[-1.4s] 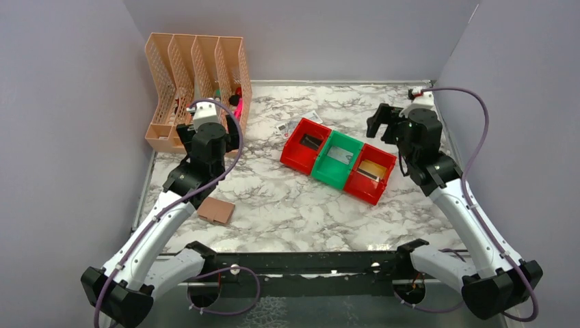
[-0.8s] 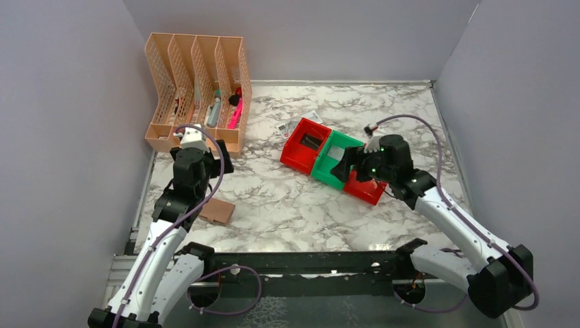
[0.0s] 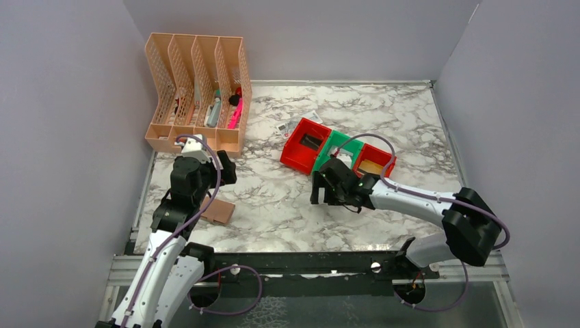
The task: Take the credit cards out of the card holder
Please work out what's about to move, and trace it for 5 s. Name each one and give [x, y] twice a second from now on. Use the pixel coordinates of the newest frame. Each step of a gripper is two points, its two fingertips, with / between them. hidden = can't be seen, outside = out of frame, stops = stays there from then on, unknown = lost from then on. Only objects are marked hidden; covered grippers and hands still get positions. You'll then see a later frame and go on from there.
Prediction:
brown card holder: [216, 211] [216, 211] [216, 211] [216, 211] [216, 211] [216, 211] [228, 204] [240, 198] [252, 194] [259, 193] [263, 193]
red and green three-bin tray: [338, 160] [340, 155] [342, 150] [343, 146] [343, 146] [343, 146] [343, 146] [343, 146] [343, 146] [337, 149] [331, 155]
robot's left gripper: [207, 167]/[234, 163] [207, 167]/[234, 163] [208, 167]/[235, 164] [211, 173]/[237, 168] [208, 198]/[225, 179] [201, 218]/[216, 196] [207, 221]/[219, 202] [229, 202]/[239, 194] [243, 196]/[254, 191] [248, 197]/[259, 193] [256, 200]/[267, 198]
robot's right gripper: [313, 198]/[337, 199] [334, 186]/[358, 190] [346, 172]/[370, 177] [347, 160]/[372, 167] [341, 163]/[366, 167] [345, 163]/[370, 166] [343, 165]/[368, 168] [334, 165]/[358, 166] [315, 148]/[338, 149] [303, 160]/[323, 158] [291, 178]/[310, 173]

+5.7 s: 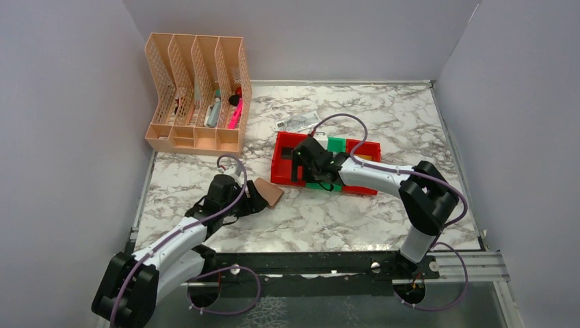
brown card holder: [266, 192] [266, 192] [266, 192] [265, 192] [264, 193] [265, 195] [269, 199] [275, 205] [279, 209] [283, 210] hidden
robot's left gripper: [254, 206]/[268, 203] [248, 203]/[268, 198] [245, 204]/[265, 197] [245, 204]/[265, 197] [229, 203]/[248, 191] [213, 201]/[229, 184] [211, 201]/[227, 184] [220, 197]/[239, 183] [231, 185]/[252, 175] [217, 197]/[238, 183] [216, 196]/[237, 182]
robot's right gripper: [293, 177]/[316, 177] [293, 172]/[315, 175] [290, 176]/[310, 173] [285, 171]/[306, 167] [279, 181]/[297, 171] [256, 205]/[269, 189] [258, 202]/[265, 192] [276, 219]/[279, 216] [268, 226]/[284, 216] [262, 223]/[278, 205] [276, 207]/[281, 205]

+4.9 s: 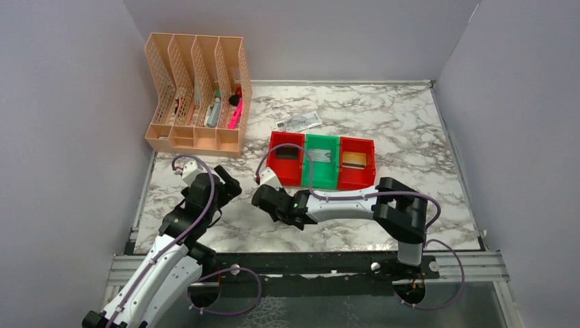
robot's left gripper: [216, 196]/[237, 182] [222, 194]/[243, 181] [251, 191]/[271, 183] [262, 190]/[281, 185] [268, 191]/[286, 187] [273, 201]/[288, 199] [275, 208]/[289, 205] [282, 219]/[294, 219] [288, 225]/[295, 226] stops
robot's right gripper: [274, 208]/[280, 204] [285, 214]/[285, 214] [304, 204]/[304, 204] [314, 215]/[326, 216] [314, 212]/[329, 213] [301, 222]/[313, 220] [299, 225]/[310, 222] [297, 226]/[305, 224] [303, 225]/[303, 225] [295, 222]/[303, 221] [295, 223]/[305, 221]

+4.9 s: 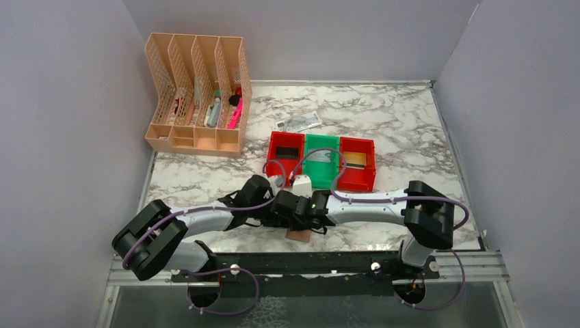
brown card holder: [300, 225] [300, 225] [300, 225] [300, 225] [300, 225] [300, 225] [301, 219] [296, 214] [286, 217] [294, 219] [299, 222]
robot's left gripper: [289, 226]/[293, 226] [290, 225]/[293, 225] [290, 225]/[293, 225] [289, 225]/[293, 225] [286, 225]/[291, 225] [285, 224]/[290, 224] [279, 218]/[290, 218] [264, 203]/[281, 201] [253, 205]/[270, 199] [262, 205]/[279, 203] [281, 209]/[292, 209]
robot's right gripper: [295, 223]/[303, 221] [299, 225]/[311, 223] [306, 222]/[308, 222] [311, 219]/[316, 219] [317, 224]/[323, 224] [315, 227]/[317, 227] [318, 226]/[318, 226] [303, 211]/[304, 211] [292, 210]/[293, 210] [324, 220]/[325, 220] [326, 222]/[327, 222]

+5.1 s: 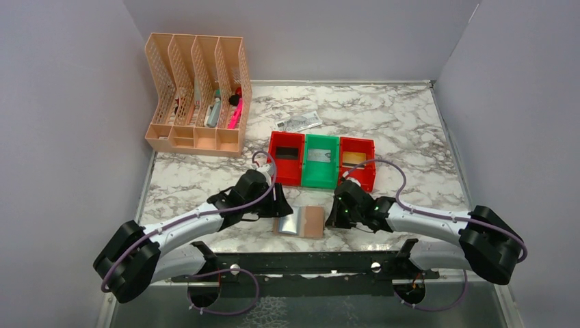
robot's left gripper: [282, 211]/[293, 211] [287, 213]/[297, 213] [283, 214]/[295, 214] [287, 213]/[297, 214] [300, 213]/[309, 214] [307, 216]/[316, 218] [313, 223]/[323, 226] [313, 225]/[319, 226] [308, 218]/[313, 219] [308, 223]/[310, 224] [300, 217]/[304, 219]
robot's right gripper: [327, 223]/[328, 223] [326, 223]/[327, 223] [326, 223]/[327, 223] [326, 223]/[327, 223] [324, 223]/[326, 223] [323, 222]/[329, 223] [331, 218]/[343, 222] [334, 214]/[336, 215] [320, 215]/[322, 216] [314, 216]/[316, 217] [310, 221]/[312, 221]

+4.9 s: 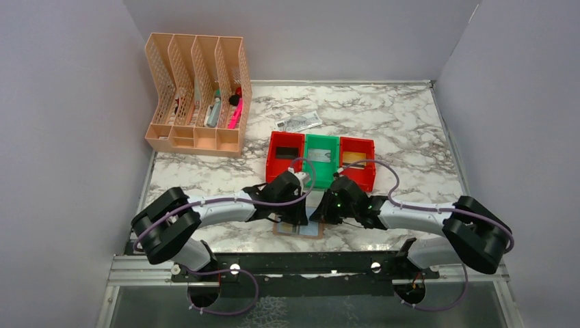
robot's left gripper: [305, 223]/[308, 223] [287, 208]/[297, 210] [286, 213]/[295, 215] [290, 216]/[298, 217] [283, 213]/[292, 214] [286, 216]/[295, 217] [293, 218]/[300, 219] [279, 209]/[292, 209] [260, 198]/[283, 197] [245, 201]/[268, 196] [244, 202]/[266, 197]
robot's right gripper: [310, 219]/[312, 219] [307, 219]/[311, 220] [302, 220]/[307, 221] [298, 220]/[303, 221] [298, 218]/[301, 219] [299, 219]/[302, 220] [298, 220]/[301, 221] [299, 213]/[303, 214] [292, 211]/[301, 211] [283, 218]/[294, 217] [288, 219]/[298, 218]

